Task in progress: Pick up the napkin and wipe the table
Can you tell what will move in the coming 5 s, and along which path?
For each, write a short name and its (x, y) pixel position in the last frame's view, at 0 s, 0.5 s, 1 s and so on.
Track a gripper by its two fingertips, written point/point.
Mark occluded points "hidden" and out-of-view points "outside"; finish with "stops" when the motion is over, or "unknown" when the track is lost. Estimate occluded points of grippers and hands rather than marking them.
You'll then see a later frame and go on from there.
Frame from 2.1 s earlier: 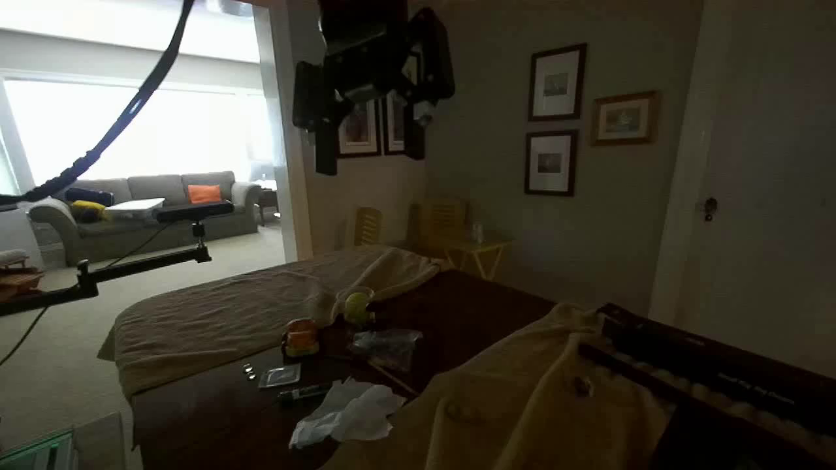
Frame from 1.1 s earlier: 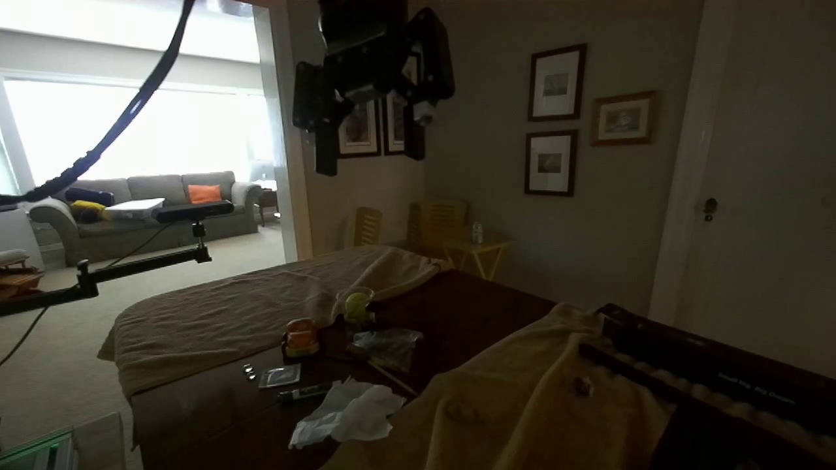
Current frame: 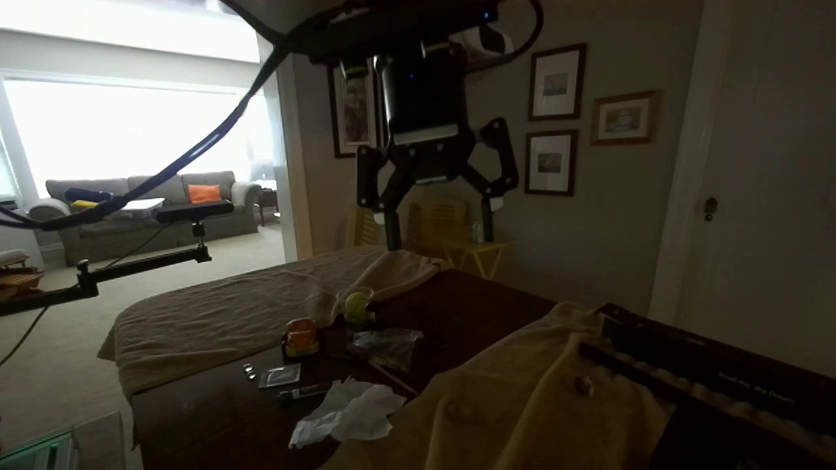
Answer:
gripper: (491, 241)/(403, 250) (471, 285)/(403, 292) (465, 291)/(407, 292) (462, 302)/(406, 300) (422, 352)/(379, 338) (391, 370)/(358, 354) (365, 397)/(332, 380) (364, 424)/(329, 406) (367, 432)/(340, 423) (361, 429)/(356, 428) (359, 427)/(358, 427)

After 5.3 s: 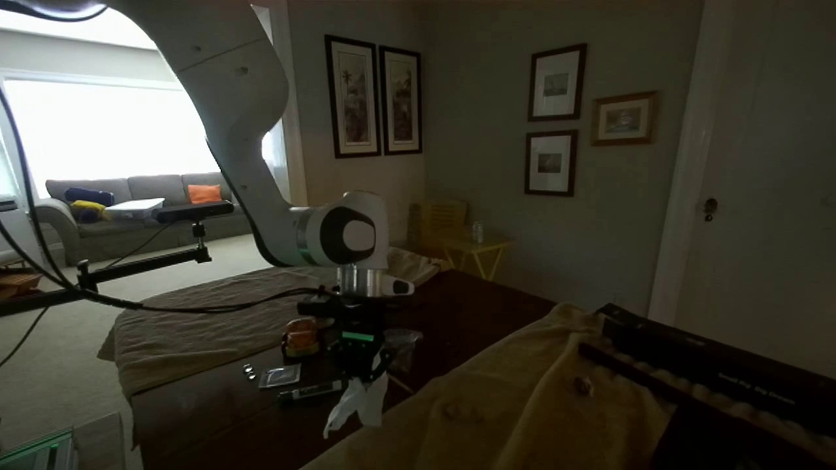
white paper napkin: (358, 399) (384, 367) (418, 332) (433, 316) (434, 314) (450, 306) (465, 295) (466, 295) (457, 305) (460, 316) (463, 321)
gripper: (362, 402)/(361, 402) (385, 366)/(384, 366) (425, 330)/(423, 330) (438, 313)/(436, 313) (438, 312)/(436, 312) (450, 307)/(449, 307) (481, 289)/(480, 289) (475, 292)/(474, 292) (466, 305)/(464, 305) (471, 322)/(470, 322) (472, 324)/(471, 324)

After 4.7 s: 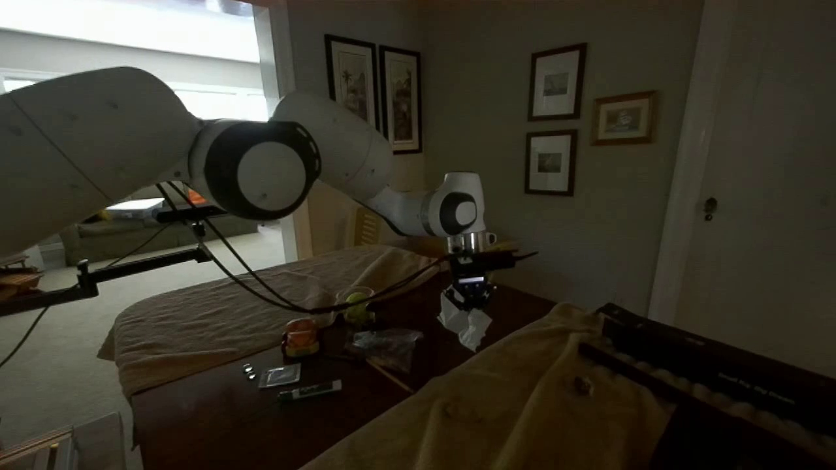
white paper napkin: (464, 320) (463, 321) (473, 324) (457, 328) (438, 323) (445, 325) (462, 332) (441, 327) (448, 330) (453, 333) (441, 331)
gripper: (474, 324)/(473, 325) (472, 324)/(471, 324) (483, 326)/(482, 326) (469, 333)/(468, 333) (440, 325)/(439, 325) (457, 328)/(456, 328) (486, 340)/(485, 340) (442, 331)/(441, 331) (461, 336)/(460, 337) (473, 340)/(472, 340) (442, 334)/(441, 334)

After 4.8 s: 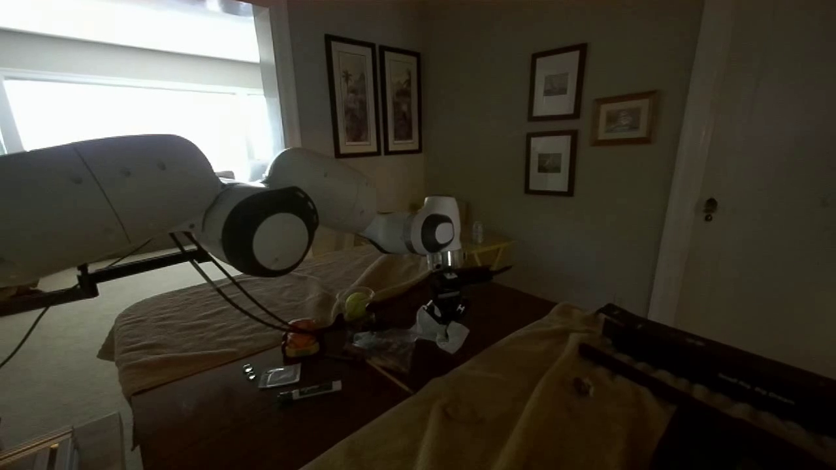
white paper napkin: (440, 330) (442, 331) (456, 334) (465, 325) (479, 304) (518, 315) (535, 347) stops
gripper: (451, 337)/(450, 337) (448, 336)/(447, 336) (472, 344)/(472, 344) (475, 333)/(474, 333) (487, 306)/(486, 307) (522, 312)/(521, 312) (544, 349)/(542, 348) (545, 361)/(524, 351) (501, 285)/(467, 279) (435, 275)/(405, 271) (427, 275)/(398, 275)

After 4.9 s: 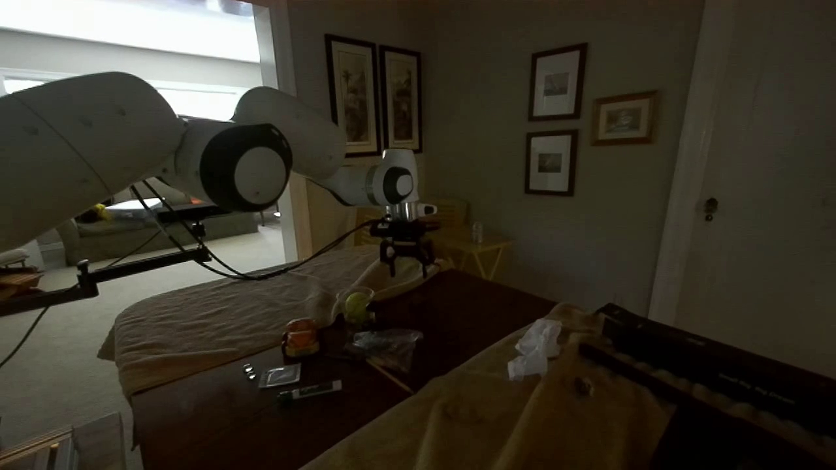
gripper: (425, 277)/(395, 276) (429, 262)/(401, 263) (414, 233)/(384, 234) (408, 235)/(380, 232) (380, 211)/(354, 206) (353, 194)/(327, 189) (334, 183)/(308, 178) (322, 178)/(294, 174) (308, 172)/(281, 166) (305, 177)/(277, 172) (271, 199)/(244, 193)

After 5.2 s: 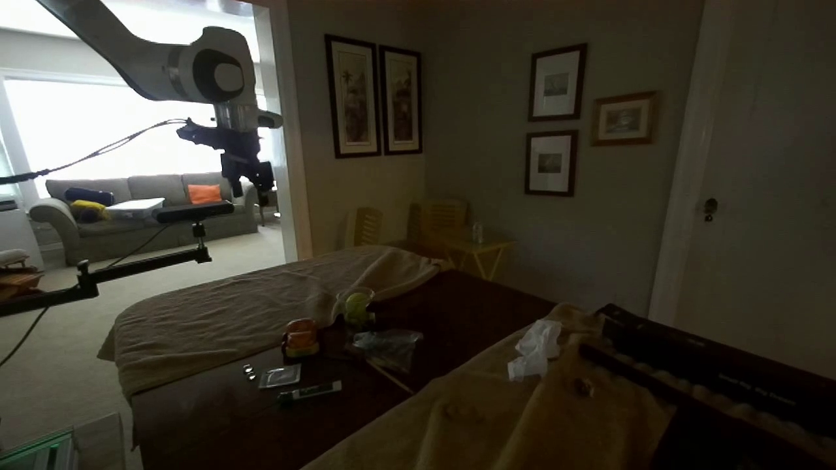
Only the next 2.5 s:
gripper: (265, 204)/(241, 196) (255, 211)/(240, 199) (253, 213)/(246, 196) (247, 214)/(249, 191) (245, 203)/(241, 179) (226, 208)/(223, 182)

